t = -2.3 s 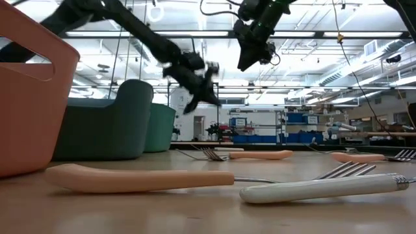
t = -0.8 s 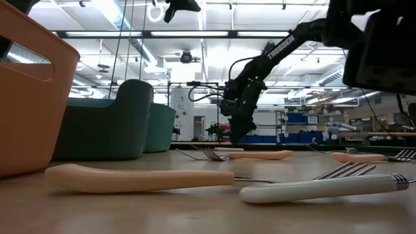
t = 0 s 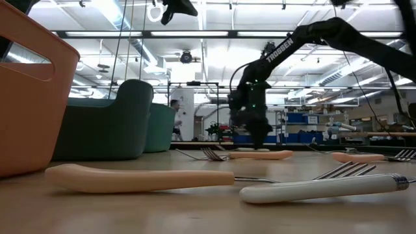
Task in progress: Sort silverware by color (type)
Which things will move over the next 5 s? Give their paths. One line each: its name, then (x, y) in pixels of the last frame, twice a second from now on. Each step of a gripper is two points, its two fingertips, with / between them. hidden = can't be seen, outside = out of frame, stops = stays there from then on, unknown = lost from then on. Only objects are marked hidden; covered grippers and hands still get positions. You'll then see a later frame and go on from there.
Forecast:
white-handled fork: (244, 149) (250, 149) (255, 150) (253, 150) (253, 150) (253, 150) (254, 150) (252, 138) (250, 124) (248, 89) (233, 39)
robot's left gripper: (198, 15)/(198, 15) (197, 16)/(197, 16) (196, 17)/(196, 17) (195, 17)/(195, 17) (195, 17)/(195, 17) (195, 17)/(195, 17) (195, 17)/(195, 17) (195, 17)/(195, 17) (192, 20)/(193, 20) (186, 27)/(187, 26) (203, 28)/(206, 21)
robot's right gripper: (257, 147)/(260, 148) (263, 155)/(265, 156) (263, 148)/(264, 149) (259, 133)/(259, 133) (256, 139)/(258, 140) (246, 143)/(249, 143) (255, 153)/(258, 153) (257, 151)/(258, 151) (255, 130)/(256, 131) (243, 85)/(243, 85) (227, 27)/(227, 29)

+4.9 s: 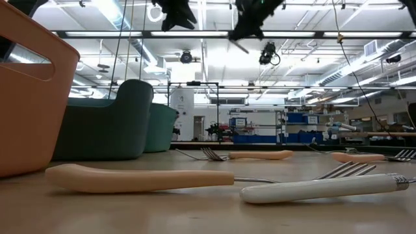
white-handled fork: (234, 43) (231, 25) (233, 24) (231, 21) (260, 93) (283, 151) (283, 151) (283, 151) (283, 151) (283, 151) (272, 115)
robot's left gripper: (196, 28)/(198, 22) (222, 13)/(225, 6) (219, 19)/(222, 13) (224, 17)/(226, 13) (219, 24)/(219, 24) (204, 35)/(204, 35) (192, 36)/(192, 35) (176, 14)/(176, 13) outside stops
robot's right gripper: (229, 36)/(230, 37) (226, 20)/(227, 20) (229, 18)/(230, 19) (225, 15)/(226, 16) (226, 16)/(226, 16) (238, 32)/(239, 34) (256, 87)/(258, 88) (270, 125)/(272, 126) (267, 135)/(269, 136) (277, 155)/(279, 155) (279, 155)/(280, 156)

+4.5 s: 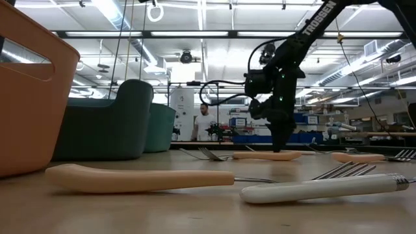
white-handled fork: (283, 151) (272, 115) (261, 78) (250, 42) (234, 23) (227, 14) (215, 10) (171, 28) (139, 66) hidden hidden
robot's left gripper: outside outside outside outside (194, 7)/outside (219, 6)/outside (222, 3)/(223, 1) (199, 23)/(199, 23) (155, 68)/(155, 67) (139, 106)/(139, 106) (144, 110)/(144, 110)
robot's right gripper: (277, 155)/(279, 155) (279, 155)/(280, 156) (270, 110)/(270, 111) (242, 34)/(242, 36) (227, 10)/(227, 12) (223, 4)/(223, 6) (221, 5)/(222, 6) (221, 3)/(221, 4) (221, 6)/(222, 8) stops

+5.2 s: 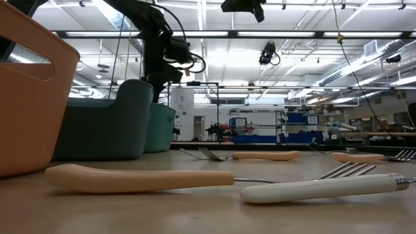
all-metal fork: (333, 151) (333, 151) (333, 151) (333, 151) (333, 151) (333, 151) (333, 151) (325, 145) (285, 117) (239, 41) (227, 23)
robot's left gripper: (152, 110)/(153, 110) (148, 110)/(149, 110) (154, 83)/(156, 82) (156, 38)/(158, 35) (159, 32)/(160, 28) (159, 29)/(161, 26) (164, 28)/(166, 24) (164, 28)/(166, 24) (173, 24)/(175, 20) (203, 15)/(207, 10) (217, 9)/(221, 3)
robot's right gripper: (222, 7)/(223, 10) (226, 14)/(227, 17) (272, 61)/(273, 62) (314, 97)/(316, 98) (325, 134)/(329, 133) (322, 138)/(324, 138) (335, 153)/(336, 152) (334, 153)/(334, 153) (280, 111)/(281, 111) (225, 22)/(225, 23) (222, 13)/(222, 13)

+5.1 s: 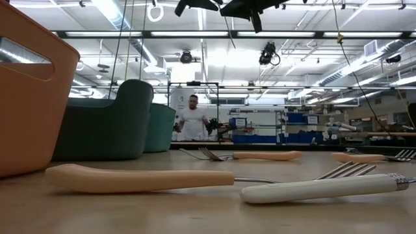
all-metal fork: (227, 22) (212, 30) (196, 36) (88, 10) hidden hidden hidden hidden hidden hidden hidden
robot's left gripper: (218, 10)/(222, 4) (221, 13)/(221, 12) (201, 15)/(202, 15) outside outside outside outside outside (117, 39)/(115, 25) (174, 41)/(176, 29) (189, 48)/(191, 38)
robot's right gripper: (221, 12)/(221, 13) (219, 13)/(220, 14) (222, 10)/(223, 13) (229, 25)/(231, 28) (234, 31)/(236, 33) (235, 31)/(236, 34) (229, 16)/(231, 20) (257, 21)/(257, 26) (251, 71)/(252, 75) (253, 135)/(252, 138) (249, 154)/(249, 156)

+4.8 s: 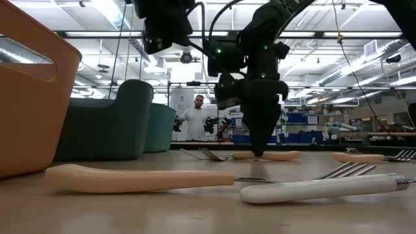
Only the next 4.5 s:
peach-handled fork: (254, 155) (251, 155) (255, 155) (259, 110) (243, 56) (232, 46) (231, 45) (231, 47) (192, 54) (106, 64)
white-handled fork: (230, 156) (230, 156) (235, 155) (252, 156) (247, 157) stops
robot's left gripper: (187, 44)/(188, 34) (190, 49)/(192, 39) (190, 49)/(192, 39) (193, 36)/(195, 27) (210, 30)/(214, 21) (212, 31)/(215, 23) (209, 35)/(212, 29) (210, 33)/(210, 33) (188, 38)/(188, 37) (125, 37)/(125, 37)
robot's right gripper: (258, 153)/(256, 155) (253, 163)/(252, 163) (259, 159)/(259, 160) (254, 107)/(254, 109) (240, 54)/(241, 56) (229, 43)/(231, 45) (227, 44)/(229, 46) (227, 45)/(228, 48) (232, 55)/(235, 58) (235, 59)/(239, 63)

